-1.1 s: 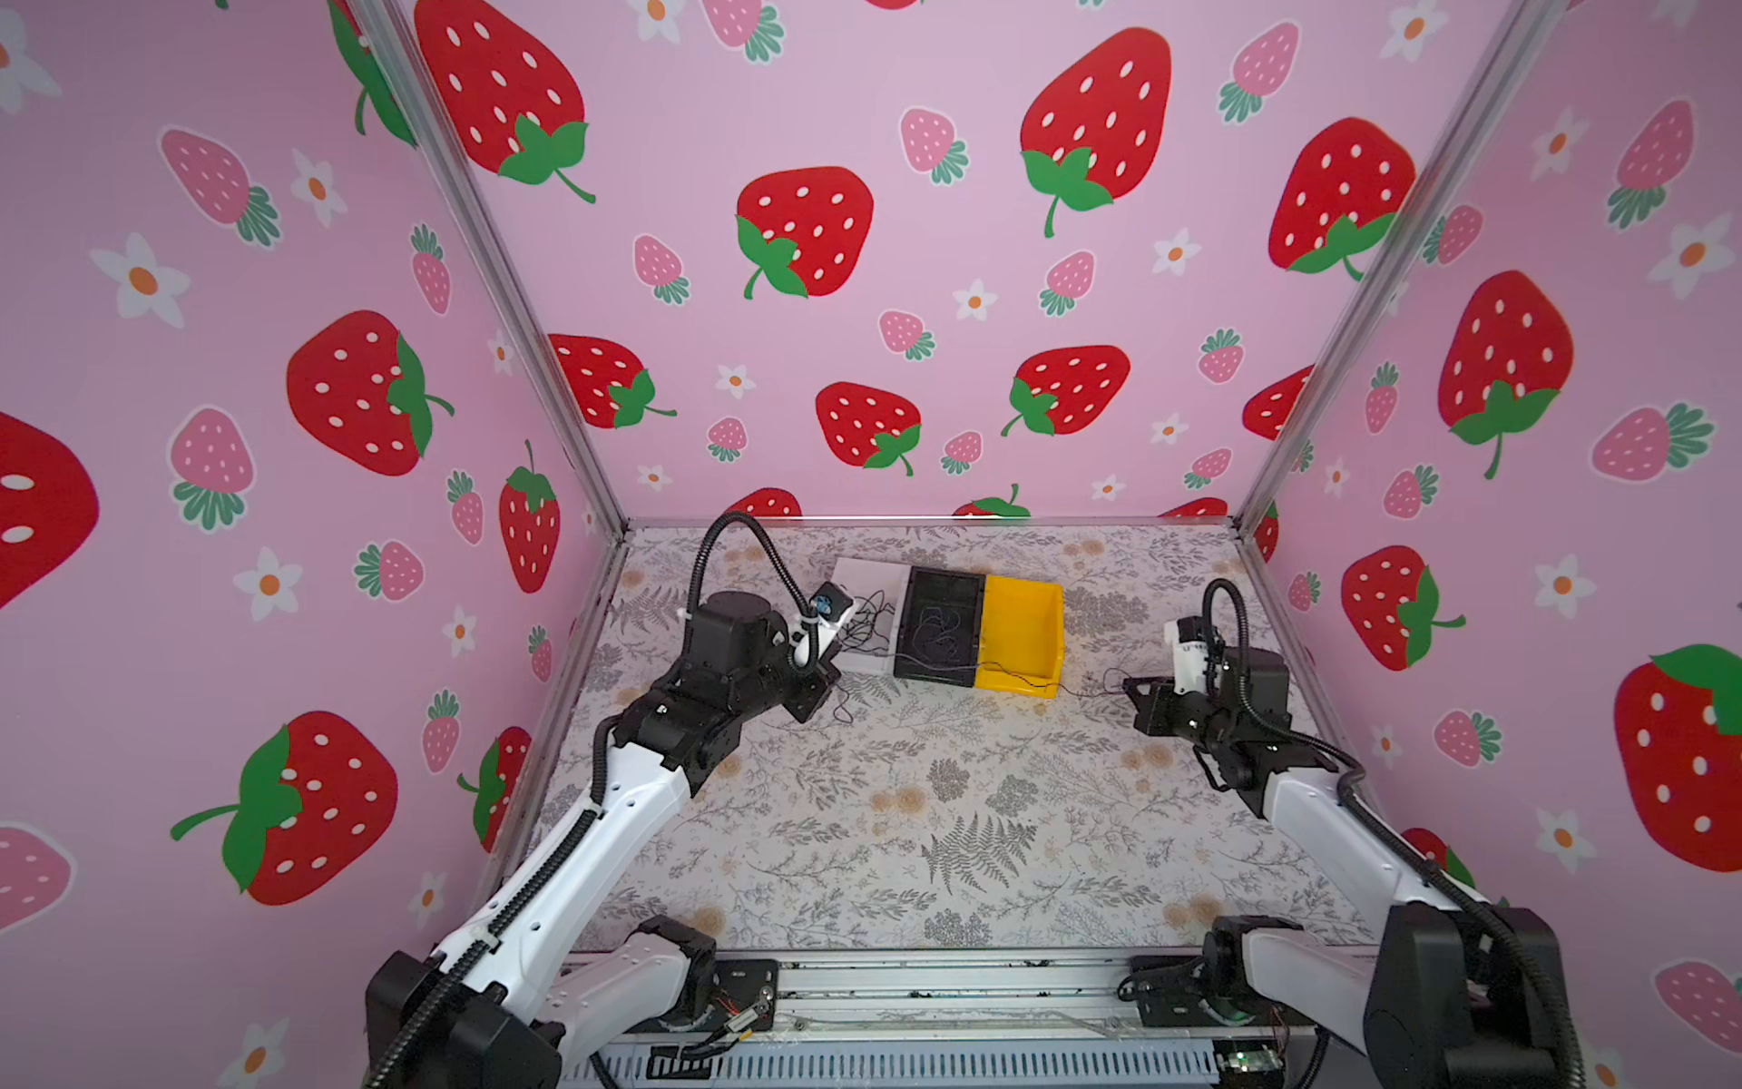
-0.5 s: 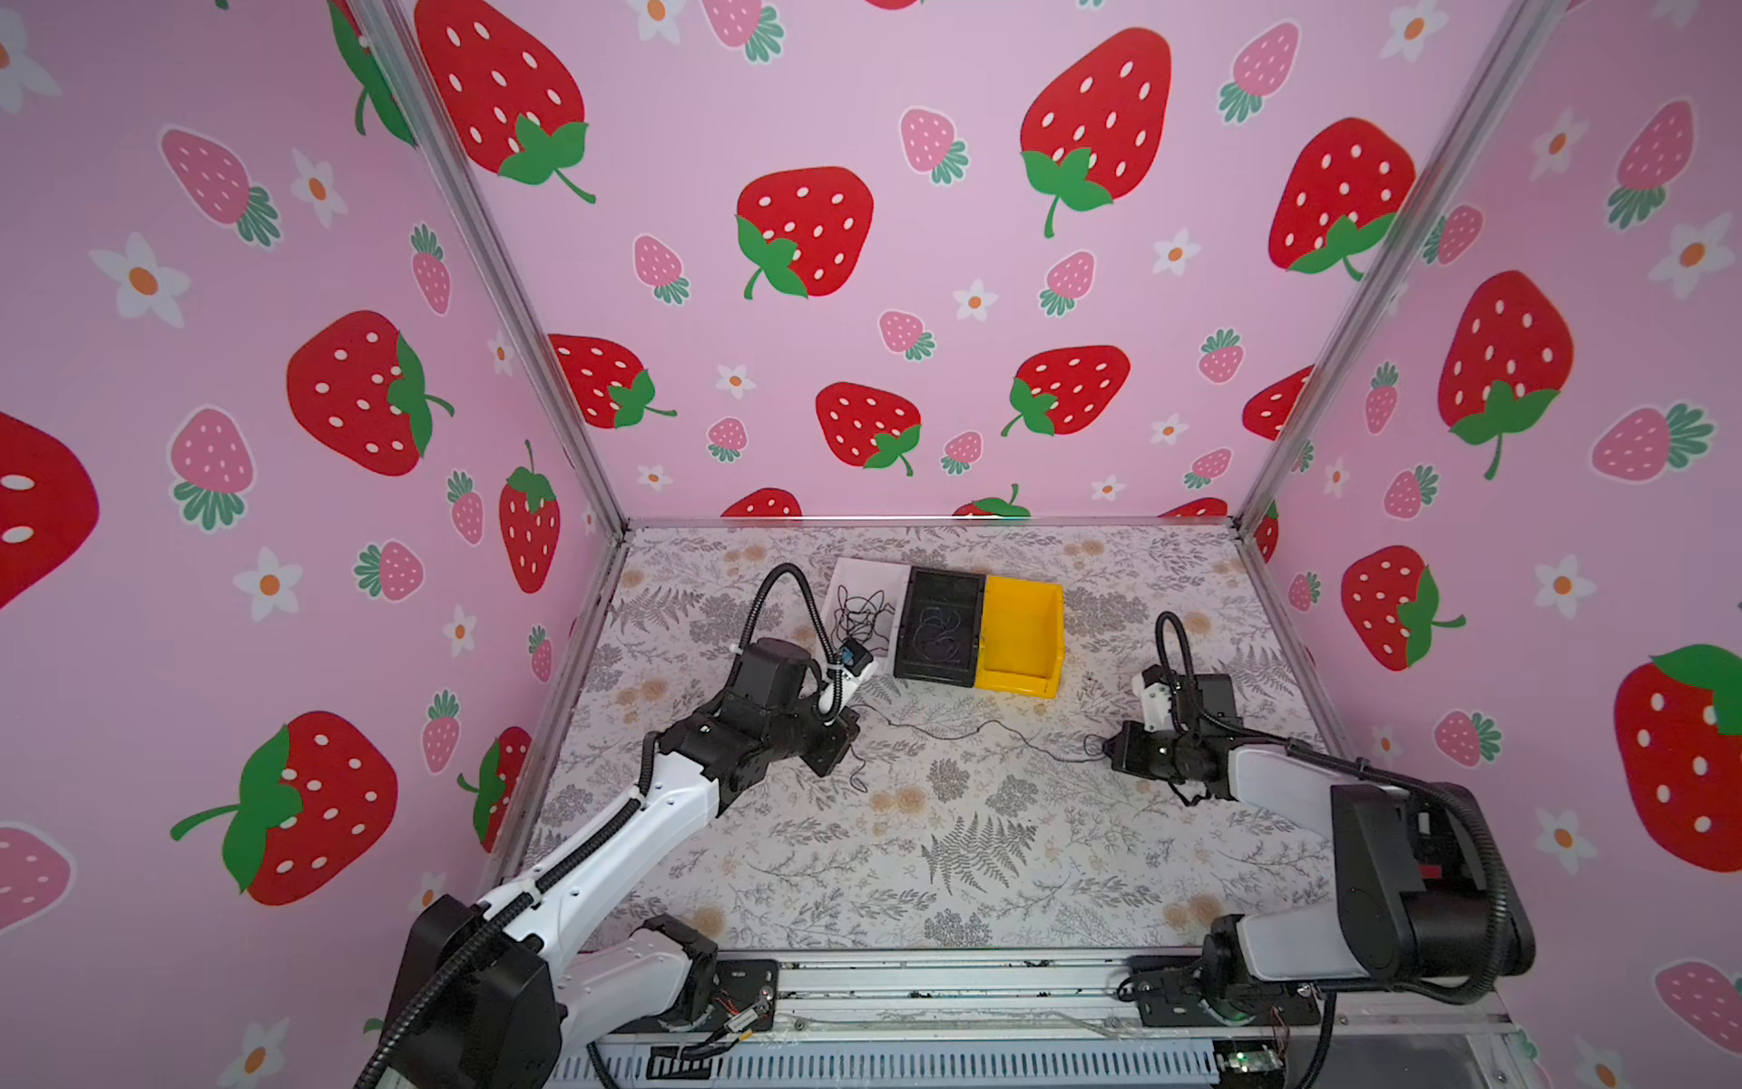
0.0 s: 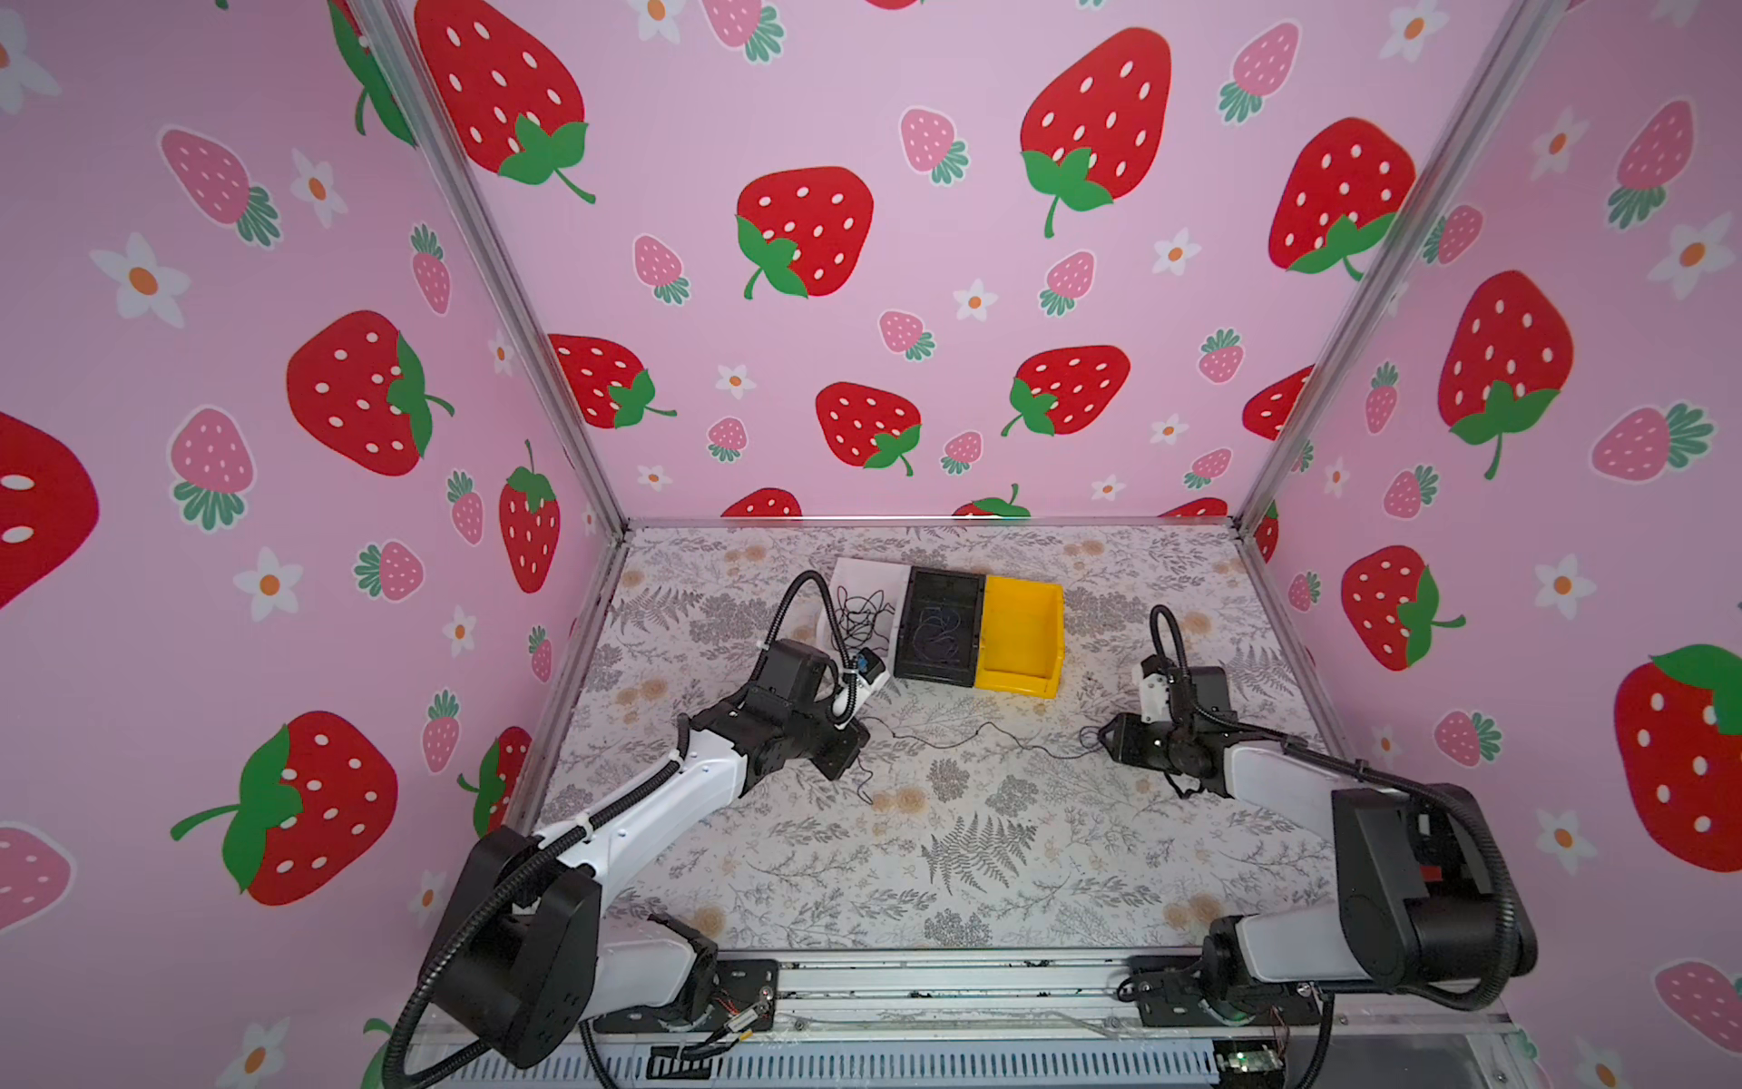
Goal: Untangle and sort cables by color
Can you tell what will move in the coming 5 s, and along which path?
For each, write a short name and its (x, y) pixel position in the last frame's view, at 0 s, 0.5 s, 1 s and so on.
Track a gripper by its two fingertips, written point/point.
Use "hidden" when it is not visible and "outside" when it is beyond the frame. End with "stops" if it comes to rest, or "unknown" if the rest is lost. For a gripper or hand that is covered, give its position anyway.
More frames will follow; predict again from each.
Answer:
thin purple cable: (969, 735) (944, 735) (926, 739) (920, 744) (920, 745) (930, 739) (944, 730) (955, 724) (964, 711) (973, 697) (970, 652)
robot's left gripper: (865, 730)/(865, 730) (866, 727)/(866, 727) (864, 727)/(864, 727) (859, 737)/(859, 737) (859, 738)/(859, 738) (849, 731)/(870, 755) (834, 734)/(865, 764) (876, 716)/(903, 741) (889, 728)/(912, 750) (896, 734)/(896, 734) (772, 631)/(772, 631)
robot's right gripper: (1099, 733)/(1116, 739) (1107, 713)/(1136, 718) (996, 695)/(1021, 690) (967, 712)/(989, 704) (966, 710)/(977, 706) (993, 691)/(993, 691) (1041, 675)/(1041, 675) (1035, 673)/(1036, 673) (1036, 673)/(1036, 673) (1055, 659)/(1055, 659) (1176, 612)/(1176, 612)

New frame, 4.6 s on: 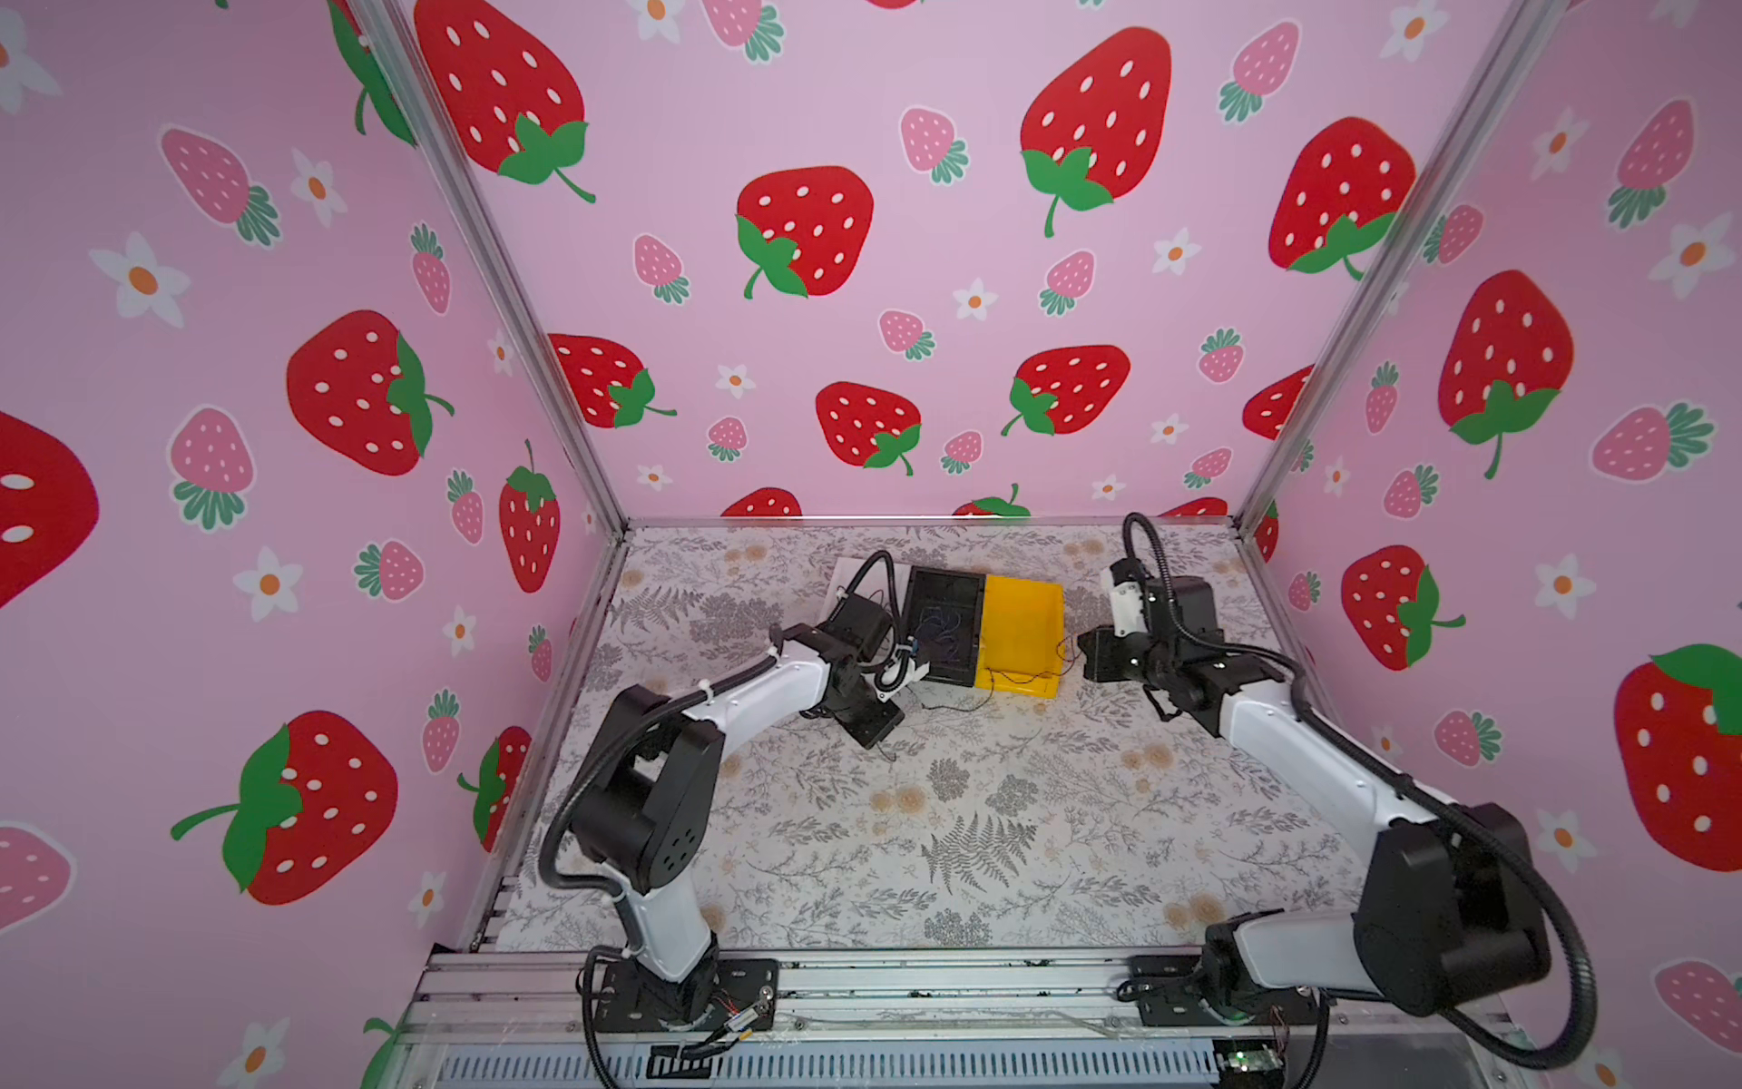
thin purple cable: (974, 694) (969, 641) (968, 597) (963, 591) (941, 597) (941, 613) (942, 625) stops
robot's left gripper: (886, 726)/(886, 727) (742, 622)/(742, 622) (718, 609)/(719, 609) (873, 561)/(873, 561) (903, 570)/(903, 571) (929, 591)/(929, 591) (935, 596)/(935, 596) (915, 585)/(955, 616) (824, 551)/(888, 579) (681, 675)/(747, 672) (691, 677)/(754, 673)
robot's right gripper: (1081, 641)/(1081, 641) (1191, 611)/(1192, 612) (1207, 590)/(1207, 590) (1063, 531)/(1063, 531) (962, 549)/(962, 549) (952, 575)/(958, 574) (973, 567)/(1004, 564) (1014, 583)/(1051, 578) (1149, 630)/(1219, 639) (1154, 678)/(1221, 687) (1138, 660)/(1204, 662)

